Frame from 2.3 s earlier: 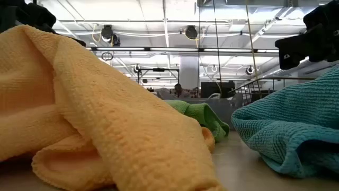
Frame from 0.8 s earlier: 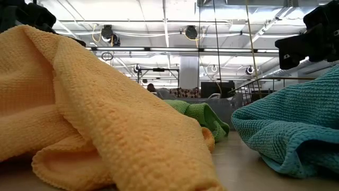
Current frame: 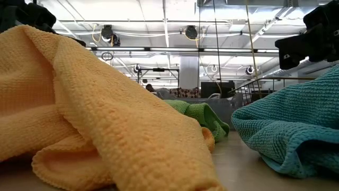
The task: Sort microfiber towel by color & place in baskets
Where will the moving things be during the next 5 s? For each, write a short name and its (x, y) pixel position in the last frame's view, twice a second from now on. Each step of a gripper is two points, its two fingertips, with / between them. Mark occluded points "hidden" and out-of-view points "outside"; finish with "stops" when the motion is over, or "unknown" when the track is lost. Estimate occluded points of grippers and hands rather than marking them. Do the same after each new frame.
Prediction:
robot's left gripper: (84, 47)/(83, 46) (84, 47)/(83, 46) (84, 47)/(83, 46) (84, 46)/(83, 46) (84, 47)/(83, 46) (83, 27)/(83, 27) (82, 1)/(82, 1) outside outside outside outside
robot's right gripper: (276, 44)/(276, 44) (276, 44)/(276, 44) (276, 44)/(276, 44) (276, 44)/(276, 44) (276, 44)/(276, 44) (276, 44)/(276, 44) (276, 44)/(276, 44) (276, 44)/(276, 44) (276, 44)/(276, 44) (276, 36)/(276, 36) outside

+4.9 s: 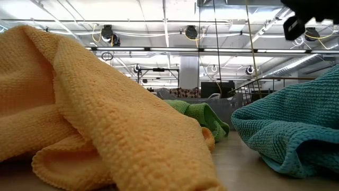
robot's left gripper: outside outside outside (113, 23)/(112, 22) (104, 49)/(104, 49) (101, 75)/(101, 77) (84, 99)/(83, 104) (81, 113)/(79, 119) (82, 122)/(80, 128) (84, 125)/(83, 127) (87, 124)/(87, 124)
robot's right gripper: outside outside outside (225, 4)/(225, 4) (230, 10)/(230, 10) (233, 32)/(233, 32) (234, 40)/(234, 40) (233, 40)/(233, 40) (233, 40)/(233, 40) (231, 33)/(231, 33) (231, 33)/(231, 33)

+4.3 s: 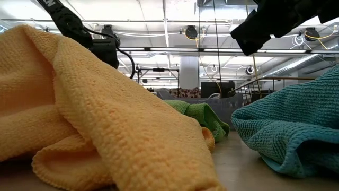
green microfiber towel: hidden hidden hidden (123, 88) (123, 68) (124, 45) (125, 38) (128, 33) (140, 36) (188, 21) (237, 22)
robot's left gripper: (83, 124)/(81, 128) (87, 124)/(87, 124) (90, 117)/(90, 118) (106, 79)/(107, 79) (123, 40)/(123, 40) (127, 10)/(127, 9) outside outside (127, 1)/outside (117, 10)/outside (121, 28)/(119, 16)
robot's right gripper: (231, 34)/(231, 34) (231, 33)/(231, 33) (224, 37)/(224, 37) (202, 16)/(202, 16) (160, 1)/(165, 7) (137, 19)/(154, 24) (121, 11)/(137, 23) (126, 14)/(131, 18) (134, 16)/(134, 16) outside/(181, 0) (231, 9)/(231, 9)

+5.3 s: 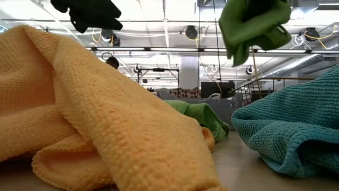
green microfiber towel: (254, 28) (265, 47) (265, 66) (265, 85) (265, 99) (264, 104) (264, 109) (264, 109) (264, 109) (264, 110) (264, 112)
robot's left gripper: (123, 27)/(121, 16) (132, 37)/(134, 30) (135, 42)/(138, 36) stops
robot's right gripper: (244, 23)/(244, 23) (256, 45)/(256, 45) (260, 64)/(260, 64) (256, 92)/(257, 92) (263, 105)/(263, 105) (261, 117)/(262, 117) (262, 120)/(265, 120) (260, 104)/(267, 104) (255, 83)/(257, 84) (261, 103)/(261, 103) (267, 115)/(267, 115)

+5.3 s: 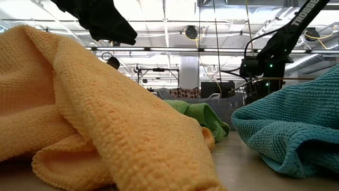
green microfiber towel: (190, 121) (190, 121) (190, 121) (190, 121) (190, 121) (190, 121) (190, 121) (189, 121) (188, 100) (187, 74) (186, 49)
robot's left gripper: (135, 42)/(136, 36) (135, 42)/(136, 36) (136, 46)/(137, 40) (145, 60)/(147, 55) (139, 61)/(137, 53) (123, 92)/(117, 85) (117, 120)/(100, 122) (113, 131)/(104, 135) (121, 103)/(120, 103) (137, 50)/(136, 49) (156, 15)/(155, 15)
robot's right gripper: (266, 124)/(266, 124) (265, 109)/(265, 109) (259, 79)/(259, 79) (247, 47)/(247, 47) (242, 22)/(242, 23) (244, 37)/(243, 38) (238, 41)/(237, 42) (237, 40)/(236, 41) (228, 31)/(228, 32) (209, 15)/(205, 22) outside/(195, 29)

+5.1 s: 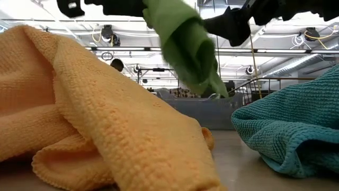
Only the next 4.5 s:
green microfiber towel: (185, 44) (183, 44) (184, 40) (186, 38) (191, 36) (195, 33) (228, 30) (260, 42) (269, 63) (271, 84)
robot's left gripper: (156, 14)/(155, 15) outside/(163, 1) outside outside outside (169, 6)/(169, 9) (140, 43)/(144, 47) (139, 59)/(143, 62) (142, 62)/(145, 65) (144, 62)/(147, 64)
robot's right gripper: outside/(196, 25) outside/(191, 19) outside/(180, 20) outside/(179, 20) (186, 5)/(181, 13) (191, 12)/(191, 12) (227, 13)/(227, 13) (253, 28)/(253, 28) (267, 58)/(267, 58) (265, 83)/(265, 83)

